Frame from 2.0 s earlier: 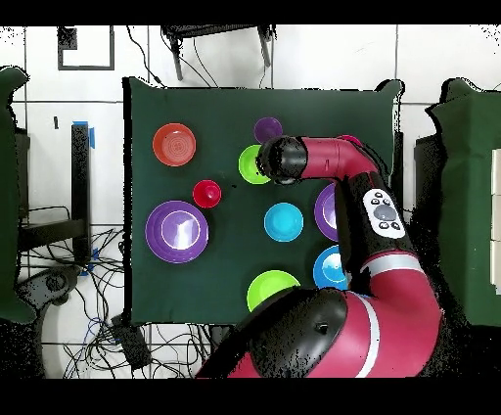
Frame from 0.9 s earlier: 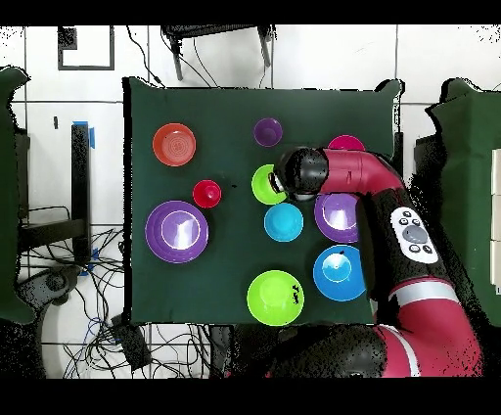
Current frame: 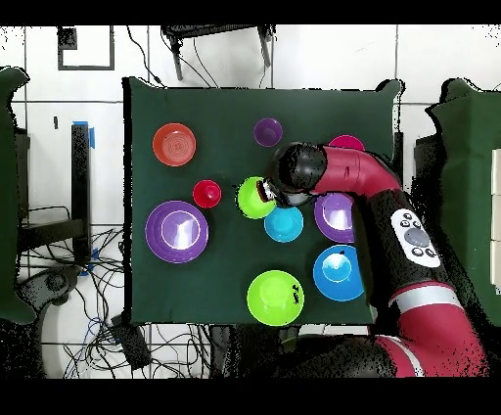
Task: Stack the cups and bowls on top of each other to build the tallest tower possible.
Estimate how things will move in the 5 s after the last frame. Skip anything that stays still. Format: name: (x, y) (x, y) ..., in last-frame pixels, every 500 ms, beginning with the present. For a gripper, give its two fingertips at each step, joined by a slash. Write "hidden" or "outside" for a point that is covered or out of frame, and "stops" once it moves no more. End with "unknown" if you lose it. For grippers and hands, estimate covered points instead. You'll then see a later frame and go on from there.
small green bowl: (257, 197) (244, 193) (236, 182) (237, 162) (236, 133) (235, 118) (246, 113) (261, 110) (268, 106) (274, 102) (280, 101)
gripper: (276, 192)/(276, 192) (265, 189)/(265, 189) (255, 179)/(255, 179) (257, 160)/(257, 160) (257, 133)/(257, 133) (254, 115)/(254, 115) (266, 111)/(266, 111) (282, 109)/(282, 109) (290, 104)/(290, 104) (297, 100)/(297, 100) (303, 99)/(303, 99)

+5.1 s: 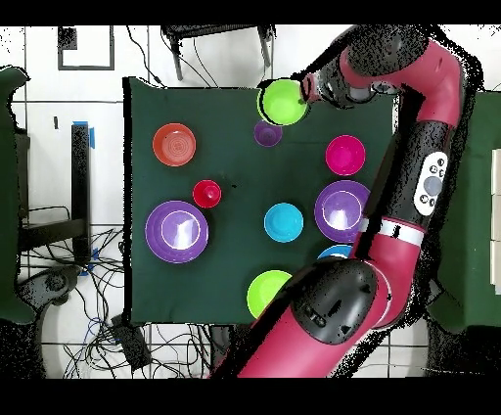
small green bowl: (282, 102) (280, 106) (272, 106) (264, 108) (261, 112) (265, 116) (271, 115) (270, 111) (265, 112) (261, 117) (261, 121)
gripper: (305, 101)/(305, 101) (302, 105)/(302, 105) (293, 103)/(293, 103) (286, 103)/(286, 103) (282, 109)/(282, 109) (286, 111)/(286, 111) (292, 111)/(292, 111) (292, 107)/(292, 107) (286, 107)/(286, 107) (282, 112)/(282, 112) (281, 115)/(281, 115)

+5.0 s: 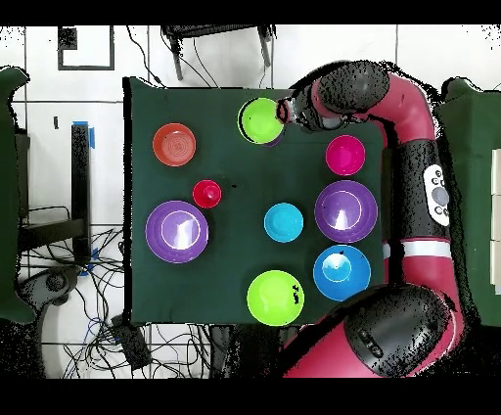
small green bowl: (261, 121) (261, 121) (265, 119) (272, 118) (277, 122) (272, 128) (266, 132) stops
gripper: (281, 115)/(281, 115) (282, 116)/(282, 116) (286, 113)/(286, 113) (295, 111)/(295, 111) (300, 117)/(300, 117) (292, 123)/(292, 123) (285, 126)/(285, 126) stops

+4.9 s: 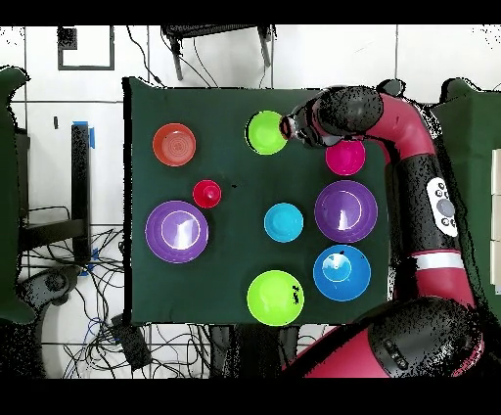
gripper: (286, 127)/(286, 127) (281, 128)/(293, 126) (280, 128)/(294, 125) (282, 125)/(296, 122) (290, 115)/(305, 111) (298, 101)/(314, 96) (282, 112)/(299, 105) (242, 132)/(260, 122) (195, 153)/(213, 146) (191, 167)/(208, 161) (216, 174)/(232, 169)

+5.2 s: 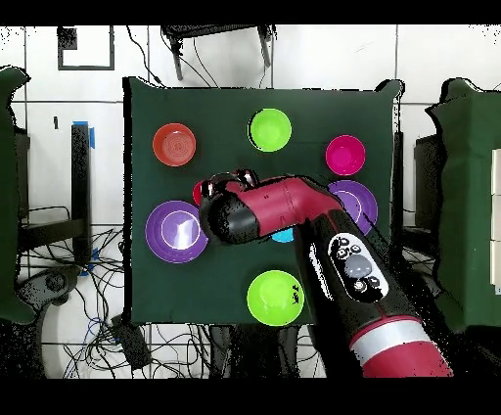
gripper: (219, 175)/(235, 170) (227, 186)/(242, 182) (223, 199)/(237, 195) (227, 205)/(241, 201) (242, 203)/(256, 199) (251, 194)/(266, 192) (239, 190)/(255, 188) (216, 194)/(231, 190) (210, 200)/(226, 196) (216, 202)/(231, 199) (219, 204)/(233, 201)

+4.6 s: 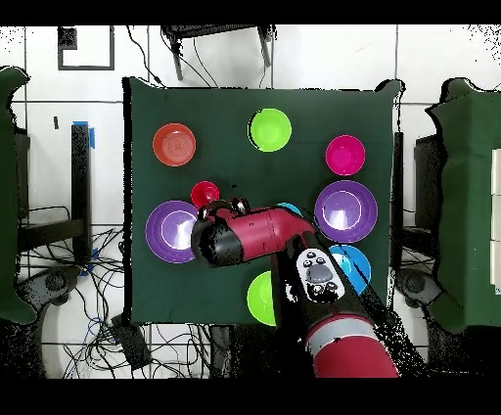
gripper: (217, 202)/(232, 199) (218, 204)/(233, 201) (217, 204)/(232, 201) (216, 202)/(231, 199) (216, 193)/(232, 190) (217, 184)/(232, 182) (215, 181)/(230, 179) (208, 185)/(224, 182) (208, 191)/(223, 188) (213, 191)/(228, 189) (216, 189)/(223, 188)

